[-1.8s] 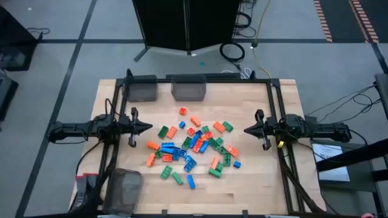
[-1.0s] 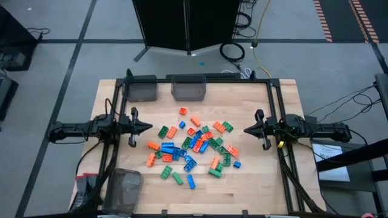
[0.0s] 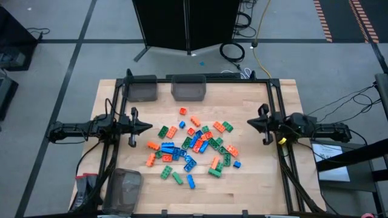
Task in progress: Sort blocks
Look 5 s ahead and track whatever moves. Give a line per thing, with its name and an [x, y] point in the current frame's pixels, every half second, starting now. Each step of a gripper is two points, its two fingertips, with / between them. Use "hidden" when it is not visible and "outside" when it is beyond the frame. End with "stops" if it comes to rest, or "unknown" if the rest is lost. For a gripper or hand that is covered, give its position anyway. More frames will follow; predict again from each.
robot's left gripper: [153, 127]/[153, 127] [149, 123]/[149, 123] [127, 112]/[127, 112] [115, 95]/[115, 95] [145, 95]/[145, 95] [152, 124]/[152, 125] [148, 115]/[149, 120] [145, 131]/[145, 136] [151, 141]/[149, 146] [152, 142]/[149, 150] [155, 139]/[152, 148]
robot's right gripper: [248, 121]/[248, 121] [269, 110]/[269, 110] [270, 105]/[270, 105] [272, 105]/[272, 105] [270, 106]/[270, 105] [248, 118]/[247, 118] [248, 106]/[248, 100] [227, 128]/[227, 122] [225, 131]/[225, 125] stops

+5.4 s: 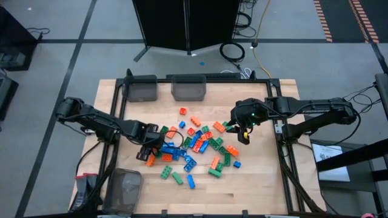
green long brick: [163, 132] [165, 117] [166, 102] [167, 87] stops
robot's left gripper: [155, 141]/[152, 150] [155, 144]/[155, 146] [154, 141]/[154, 141] [155, 133]/[155, 133] [148, 113]/[148, 113] [145, 106]/[145, 106] [135, 101]/[135, 101] [135, 108]/[135, 108] [140, 111]/[142, 112] [139, 110]/[147, 113] [133, 108]/[142, 110]
robot's right gripper: [226, 131]/[226, 126] [226, 131]/[226, 126] [226, 131]/[226, 126] [226, 131]/[226, 126] [218, 117]/[219, 112] [189, 98]/[190, 96] [204, 77]/[204, 77] [213, 74]/[213, 74] [224, 82]/[225, 80] [235, 87]/[238, 82] [240, 86]/[242, 80]

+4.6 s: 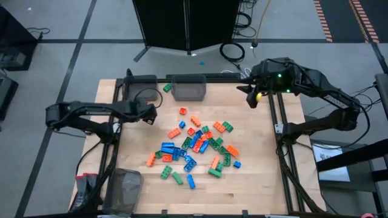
orange long brick: hidden hidden [154, 114] [158, 117] [159, 118] hidden hidden [151, 149] [133, 174] [125, 182] hidden
robot's left gripper: [137, 110]/[146, 113] [136, 107]/[144, 109] [146, 114]/[154, 116] [157, 113]/[165, 114] [155, 116]/[163, 118] [158, 120]/[162, 121] [162, 125]/[165, 127] [148, 153]/[151, 156] [123, 179]/[126, 183] [117, 185]/[121, 192] [134, 178]/[140, 184]

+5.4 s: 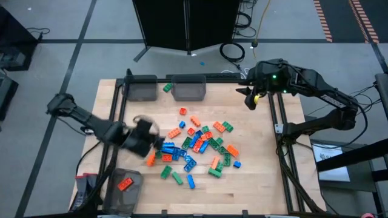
green long brick: [167, 87] hidden [167, 87] [167, 87] [167, 87] [167, 87] hidden [162, 103] [162, 106] stops
robot's left gripper: [159, 133]/[166, 136] [162, 85]/[170, 83] [165, 63]/[170, 70] [162, 75]/[163, 82] [166, 82]/[166, 82] [168, 82]/[168, 82] [168, 85]/[168, 85] [165, 97]/[165, 97] [167, 99]/[167, 99] [165, 98]/[165, 98] [161, 103]/[161, 103]
robot's right gripper: [236, 89]/[238, 84] [237, 93]/[239, 88] [237, 93]/[239, 87] [237, 93]/[239, 88] [237, 93]/[239, 88] [237, 93]/[239, 88] [237, 93]/[239, 88] [237, 93]/[239, 88] [234, 90]/[236, 85] [227, 96]/[229, 90] [232, 96]/[234, 91]

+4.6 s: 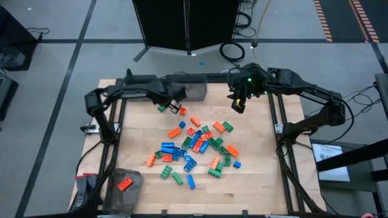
green long brick: [162, 107] [162, 107] hidden hidden hidden [173, 126] hidden hidden hidden hidden hidden
robot's left gripper: [164, 102]/[165, 102] [160, 104]/[160, 104] [161, 107]/[161, 107] [172, 118]/[172, 118] [173, 119]/[177, 123] [172, 124]/[177, 128] [169, 123]/[174, 128] [171, 127]/[176, 132] [175, 129]/[176, 130] [161, 104]/[162, 105] [143, 81]/[145, 81]
robot's right gripper: [227, 96]/[229, 91] [233, 96]/[235, 91] [234, 96]/[236, 90] [234, 96]/[236, 90] [234, 99]/[235, 94] stops

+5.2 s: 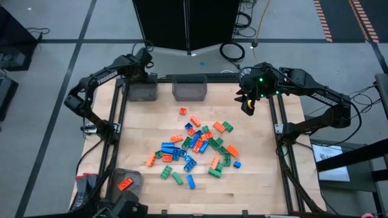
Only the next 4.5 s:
robot's left gripper: [142, 81]/[144, 81] [141, 81]/[148, 82] [171, 101]/[175, 106] [178, 119]/[181, 126] [168, 138]/[169, 146] [168, 142]/[169, 149] [169, 142]/[170, 149] [168, 140]/[170, 147] [165, 140]/[166, 147] [168, 141]/[168, 144]

